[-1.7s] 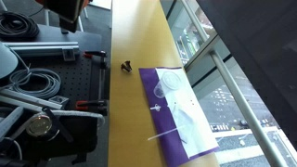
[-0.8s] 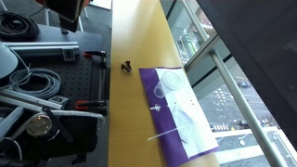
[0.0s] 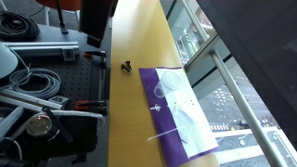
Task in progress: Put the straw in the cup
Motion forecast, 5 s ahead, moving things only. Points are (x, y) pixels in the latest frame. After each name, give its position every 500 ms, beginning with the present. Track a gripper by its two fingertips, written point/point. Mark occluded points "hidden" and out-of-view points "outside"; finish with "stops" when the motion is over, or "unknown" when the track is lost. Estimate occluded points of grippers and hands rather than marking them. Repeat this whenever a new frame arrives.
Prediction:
clear plastic straw: (167, 133) (167, 133) (167, 133) (167, 133) (167, 133) (167, 133) (167, 133) (167, 132) (166, 128) (166, 124) (174, 118)
gripper: (93, 45)/(105, 17) (149, 85)/(146, 59) (177, 118)/(170, 93) (189, 131)/(183, 107) (183, 133)/(178, 111) (172, 138)/(168, 116) (172, 139)/(167, 117) (168, 136)/(165, 119) (168, 130)/(167, 124) (168, 127)/(168, 125) (177, 120)/(176, 118)

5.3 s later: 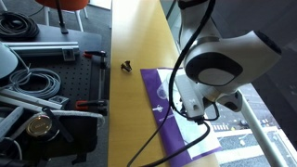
clear plastic straw: (180, 113) (183, 107) (182, 108) (183, 108) (183, 105) (182, 103) (180, 102) (179, 102) (178, 103) stops
gripper: (182, 115)/(181, 113) (195, 103)/(194, 101) (193, 102)/(192, 100) (185, 110)/(182, 104) (186, 115)/(180, 104) (179, 123)/(173, 107) (187, 123)/(179, 105) (193, 116)/(186, 100) (194, 110)/(188, 95) (190, 108)/(185, 96) (189, 106)/(185, 96)

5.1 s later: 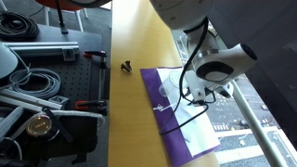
clear plastic straw: (176, 103) (177, 101) (187, 97) (212, 91) (230, 83) (211, 77) (190, 59) (172, 38) (188, 35) (207, 44) (211, 74)
gripper: (189, 105)/(186, 97) (188, 101)/(188, 100) (189, 100)/(189, 100) (213, 97)/(213, 97) (247, 83)/(246, 83) (239, 72)/(239, 72) (214, 53)/(214, 53) (195, 29)/(195, 29) (207, 20)/(207, 20) (237, 30)/(237, 30) (238, 63)/(238, 63)

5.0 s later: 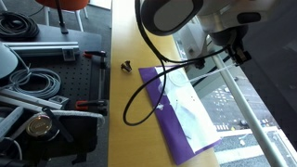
clear plastic straw: (211, 74) (205, 71) (204, 69) (202, 68) (200, 67) (197, 66) (197, 67) (197, 67) (197, 69) stops
gripper: (238, 63)/(238, 63) (234, 60)/(234, 60) (228, 57)/(228, 57) (228, 57)/(228, 56) (226, 56)/(226, 56) (220, 55)/(220, 55) (223, 55)/(223, 55) (223, 57)/(223, 57) (222, 59)/(222, 58) (222, 62)/(222, 61) (219, 62)/(219, 62)

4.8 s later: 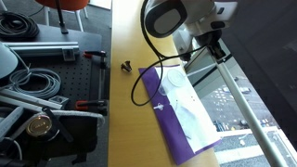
clear plastic straw: (196, 72) (197, 70) (197, 68) (198, 68) (200, 68) (198, 67) (195, 66) (195, 68) (194, 69) (192, 70) (190, 71)
gripper: (220, 62)/(220, 62) (219, 60)/(219, 60) (222, 56)/(222, 56) (221, 57)/(221, 57) (225, 56)/(225, 56) (223, 54)/(223, 54) (220, 54)/(220, 54) (219, 56)/(219, 56) (218, 58)/(218, 57) (216, 59)/(216, 59) (213, 61)/(213, 61)

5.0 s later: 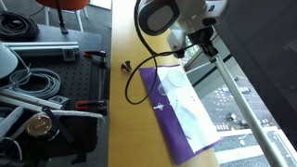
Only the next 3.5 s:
clear plastic straw: (190, 71) (184, 71) (179, 72) (173, 75) (169, 77) stops
clear plastic cup with lid: (172, 82) (170, 81) (168, 81) (165, 82) stops
gripper: (213, 61)/(213, 61) (206, 61)/(206, 61) (200, 63)/(200, 63) (197, 67)/(194, 63) (198, 68)/(190, 57) (184, 73)/(178, 59) (172, 62)/(163, 47) (165, 48)/(153, 32)

